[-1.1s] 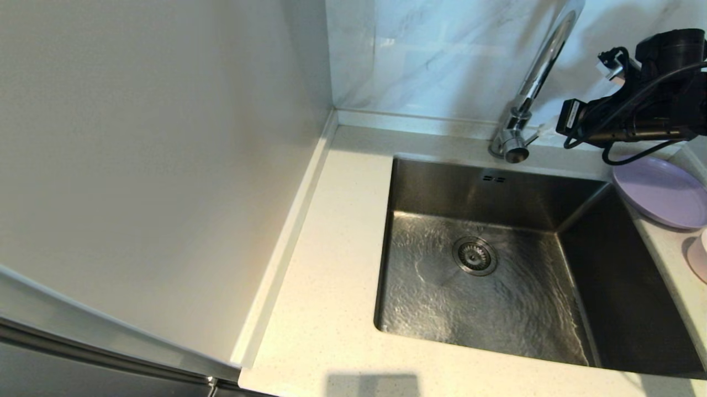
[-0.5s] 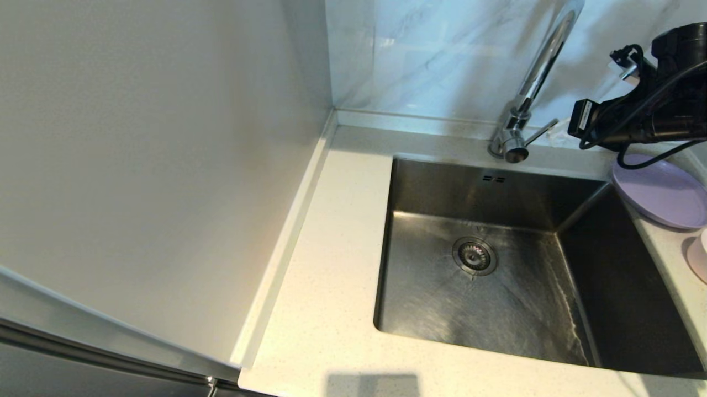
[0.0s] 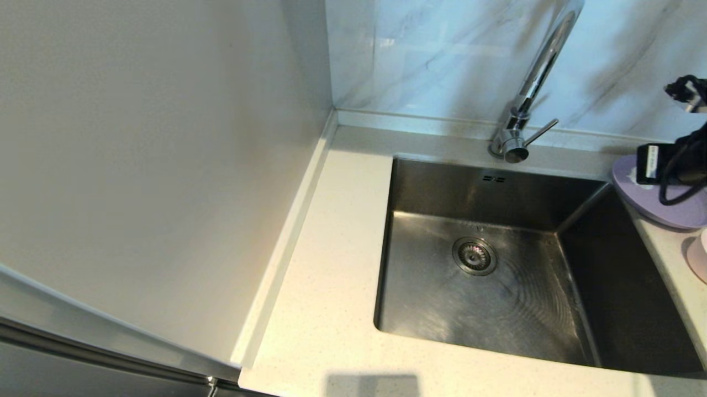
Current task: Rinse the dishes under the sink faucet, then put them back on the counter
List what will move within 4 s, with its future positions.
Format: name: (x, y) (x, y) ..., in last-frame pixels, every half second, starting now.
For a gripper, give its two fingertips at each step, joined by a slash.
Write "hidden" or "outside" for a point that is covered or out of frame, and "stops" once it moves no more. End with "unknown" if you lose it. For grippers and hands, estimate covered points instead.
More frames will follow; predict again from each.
robot's right gripper: (624, 163)/(625, 163) outside outside outside outside outside stops

